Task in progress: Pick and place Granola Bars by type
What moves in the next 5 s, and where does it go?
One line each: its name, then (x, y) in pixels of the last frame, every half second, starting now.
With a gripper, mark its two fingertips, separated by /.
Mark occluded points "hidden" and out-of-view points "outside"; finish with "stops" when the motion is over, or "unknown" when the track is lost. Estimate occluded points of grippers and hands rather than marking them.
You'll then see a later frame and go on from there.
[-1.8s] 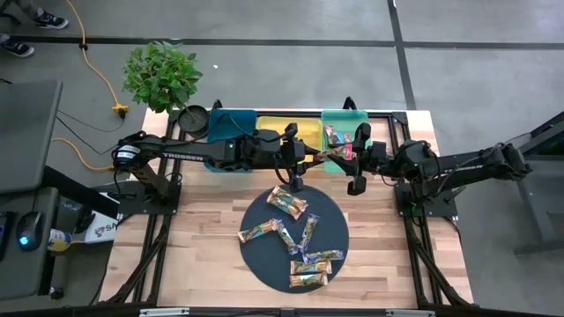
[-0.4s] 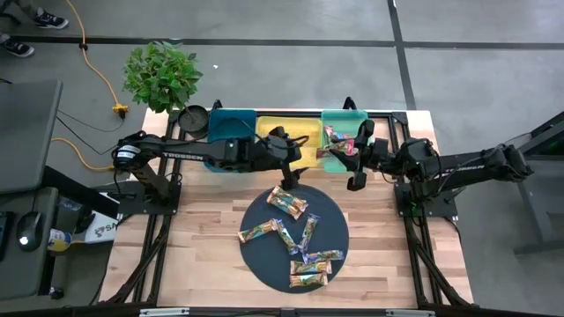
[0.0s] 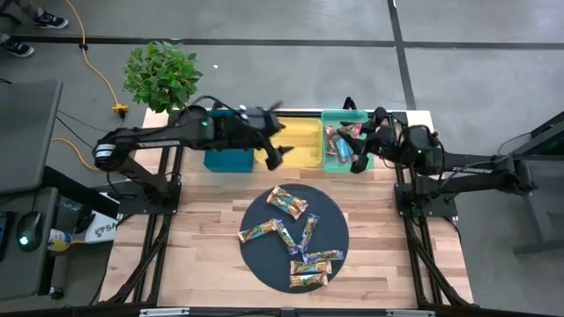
pink granola bar: (349, 131) (359, 112) (362, 118) (361, 127) (359, 136) stops
robot's left gripper: (285, 128)/(293, 147) (244, 113)/(252, 131) (240, 147)/(242, 162) stops
robot's right gripper: (336, 130)/(339, 123) (349, 108)/(353, 103) (351, 108)/(355, 105) (348, 120)/(353, 118) (354, 132)/(358, 130) (354, 136)/(359, 134) (347, 135)/(355, 132) (339, 114)/(345, 110) (334, 135)/(336, 126) (329, 166)/(328, 155) (331, 185)/(328, 172)

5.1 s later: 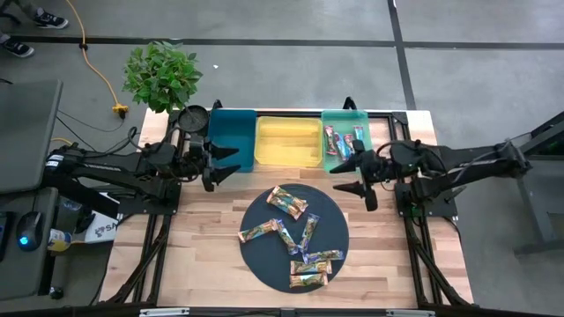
blue granola bar: (308, 232) (308, 232) (308, 232) (308, 232) (308, 232) (308, 232) (307, 233) (305, 233) (303, 232) (286, 226) (262, 201)
robot's left gripper: (239, 150)/(241, 165) (240, 152)/(241, 167) (240, 155)/(241, 171) (240, 155)/(241, 171) (241, 155)/(241, 171) (241, 156)/(241, 171) (241, 156)/(241, 171) (241, 156)/(241, 171) (241, 156)/(241, 171) (241, 156)/(241, 172) (243, 165)/(241, 185)
robot's right gripper: (332, 187)/(329, 174) (318, 211)/(313, 197) (313, 233)/(306, 222) (310, 247)/(301, 238) (312, 244)/(304, 235) (308, 244)/(300, 235) (309, 245)/(301, 237) (306, 244)/(303, 240) (302, 242)/(300, 239) (289, 232)/(288, 229) (262, 200)/(262, 196)

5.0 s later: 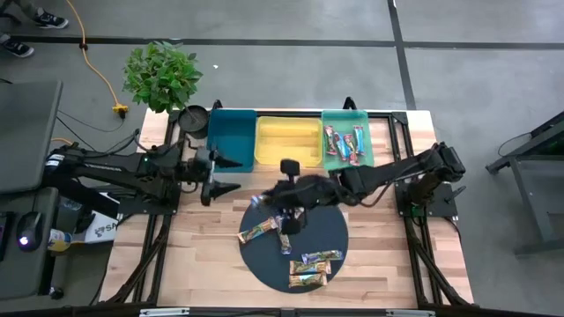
blue granola bar: (262, 201) (248, 176) (244, 171) (240, 167) (235, 162) (235, 161) (235, 161) (234, 160) (234, 161) (237, 156) (224, 122)
robot's left gripper: (243, 165)/(241, 185) (241, 161)/(242, 182) (243, 162)/(242, 185) (252, 157)/(252, 181) (251, 150)/(252, 174) (253, 159)/(253, 171) (253, 159)/(253, 167) (253, 159)/(253, 167) (253, 160)/(253, 167) (252, 155)/(253, 162) (230, 119)/(235, 124)
robot's right gripper: (262, 200)/(262, 196) (249, 176)/(250, 172) (238, 168)/(239, 164) (234, 164)/(235, 160) (234, 165)/(235, 160) (234, 164)/(235, 160) (234, 163)/(235, 159) (234, 163)/(235, 159) (233, 169)/(234, 160) (236, 160)/(238, 144) (280, 132)/(286, 117)

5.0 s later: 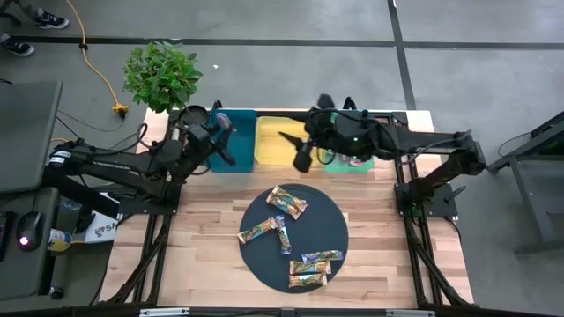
blue granola bar: (224, 122) (211, 93) (217, 87) (236, 111) (242, 135) (241, 142) (241, 145) stops
robot's left gripper: (230, 119)/(235, 124) (210, 91)/(217, 94) (212, 94)/(219, 96) (226, 132)/(232, 133) (231, 150)/(236, 151) (236, 153)/(241, 153) (236, 153)/(243, 153) (237, 150)/(248, 151) (242, 123)/(252, 126) (252, 128)/(256, 138) (254, 156)/(256, 171)
robot's right gripper: (280, 132)/(286, 117) (303, 142)/(309, 129) (310, 145)/(316, 131) (311, 147)/(317, 133) (311, 148)/(317, 135) (311, 150)/(316, 136) (311, 150)/(316, 136) (311, 150)/(316, 136) (311, 150)/(316, 136) (311, 150)/(316, 136) (315, 152)/(320, 139)

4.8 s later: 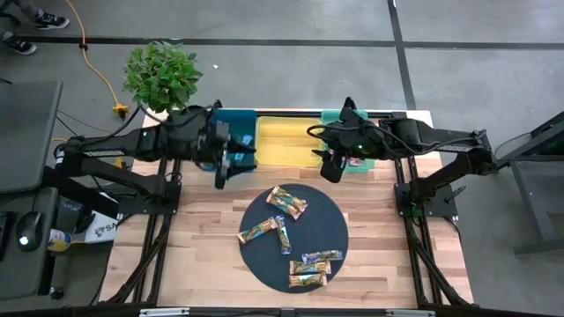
blue granola bar: (323, 256) (323, 256) (323, 256) (323, 256) (322, 256) (321, 256) (320, 256) (319, 255) (314, 249) (308, 225) (301, 191)
robot's left gripper: (256, 150)/(256, 165) (252, 161)/(255, 176) stops
robot's right gripper: (312, 151)/(318, 137) (320, 171)/(321, 157) (340, 228)/(337, 214) (336, 257)/(333, 244) (335, 261)/(332, 248) (332, 264)/(329, 251) (330, 260)/(329, 252) (330, 259)/(329, 252) (327, 256)/(326, 251) (313, 233)/(313, 228) (302, 199)/(303, 192)

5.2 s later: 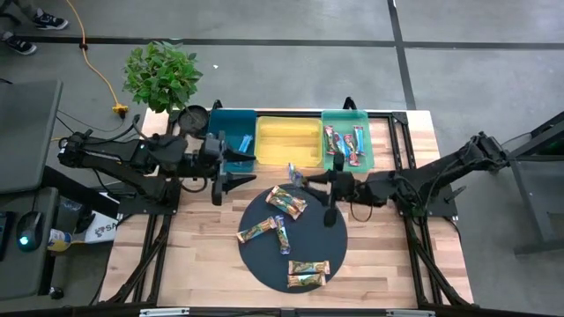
blue granola bar: (297, 177) (285, 167) (276, 159) (277, 158) (278, 157) (280, 157) (280, 156) (281, 155) (282, 154) (281, 153) (269, 143)
robot's left gripper: (256, 159)/(256, 176) (261, 147)/(262, 167) (269, 143)/(271, 162) (272, 156)/(270, 175) (280, 151)/(281, 171) (280, 145)/(283, 165) (281, 151)/(282, 163) (282, 156)/(283, 161) (282, 157)/(283, 158) (282, 156)/(282, 158) (274, 144)/(274, 146)
robot's right gripper: (299, 187)/(300, 180) (293, 169)/(294, 162) (268, 170)/(269, 163) (267, 167)/(268, 160) (267, 163)/(268, 156) (267, 164)/(268, 157) (267, 164)/(268, 157) (267, 165)/(268, 158) (267, 166)/(268, 159) (266, 170)/(268, 157) (276, 175)/(280, 159)

